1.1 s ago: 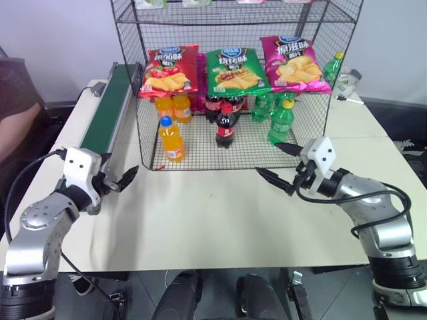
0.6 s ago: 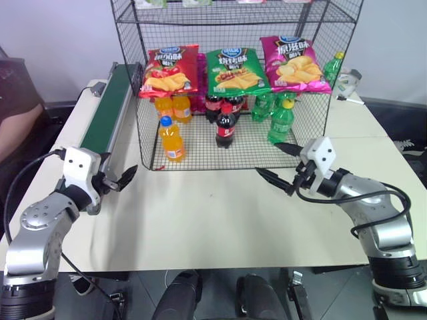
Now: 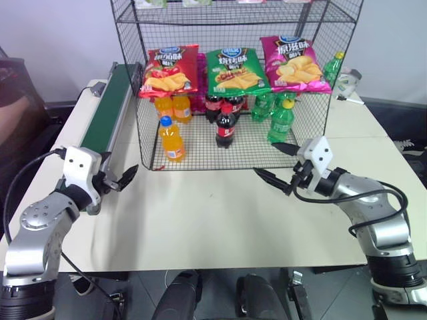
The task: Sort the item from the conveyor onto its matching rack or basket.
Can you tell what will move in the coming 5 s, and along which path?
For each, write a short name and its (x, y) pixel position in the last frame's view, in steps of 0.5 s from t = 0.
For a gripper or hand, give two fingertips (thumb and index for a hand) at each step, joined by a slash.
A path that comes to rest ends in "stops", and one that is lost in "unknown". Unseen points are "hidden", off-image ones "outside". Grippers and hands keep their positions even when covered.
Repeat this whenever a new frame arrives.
orange soda bottle with blue cap: (171, 139) (171, 139) (171, 139) (168, 139) (138, 125) (74, 79) (101, 75) (95, 86) (88, 99) (79, 115) (69, 133)
left gripper: (111, 152)/(139, 164) (111, 153)/(138, 166) (102, 152)/(131, 162) (100, 152)/(129, 161) (90, 153)/(120, 161) (62, 148)/(96, 153) (33, 157)/(73, 151) (35, 156)/(75, 152) stops
right gripper: (253, 168)/(271, 144) (252, 168)/(270, 144) (251, 167)/(269, 143) (249, 167)/(267, 143) (246, 168)/(264, 144) (242, 167)/(259, 143) (235, 165)/(253, 142) stops
human hand: outside outside (89, 92)/(102, 95) (152, 122)/(157, 130) (116, 105)/(122, 109) (53, 59)/(65, 59) (83, 55)/(94, 54) outside outside outside outside

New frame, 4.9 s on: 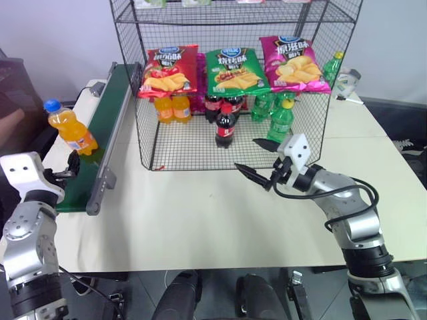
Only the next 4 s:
orange soda bottle with blue cap: (71, 129) (61, 149) (57, 159) (117, 132) (158, 136) (170, 137) stops
left gripper: (36, 154)/(75, 149) (37, 153)/(75, 149) (41, 152)/(68, 147) (104, 126)/(131, 125) (145, 130)/(169, 129) (157, 130)/(179, 130) (152, 127)/(184, 127) (145, 127)/(176, 125) (127, 138)/(154, 150)

